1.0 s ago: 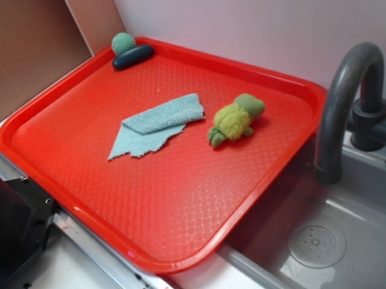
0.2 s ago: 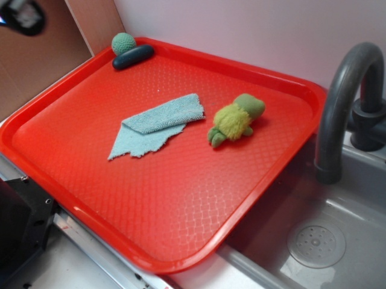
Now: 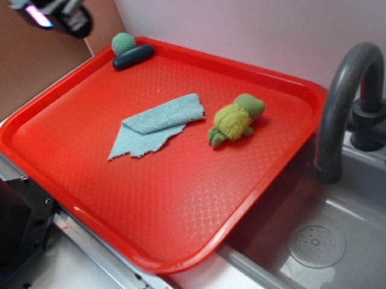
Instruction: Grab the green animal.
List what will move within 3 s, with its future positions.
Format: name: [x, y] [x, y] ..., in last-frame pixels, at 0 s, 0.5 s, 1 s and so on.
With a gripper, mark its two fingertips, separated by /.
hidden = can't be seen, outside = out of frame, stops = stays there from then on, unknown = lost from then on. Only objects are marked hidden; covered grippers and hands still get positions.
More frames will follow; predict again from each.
green plush turtle: [236, 119] [236, 119] [236, 119] [237, 118] [238, 114] [200, 101] [103, 16]
black robot gripper: [43, 27]/[80, 34] [142, 48]/[178, 58] [218, 86]/[253, 109] [224, 107]/[255, 133] [223, 110]/[254, 138] [192, 100]/[213, 124] [100, 12]/[121, 35]

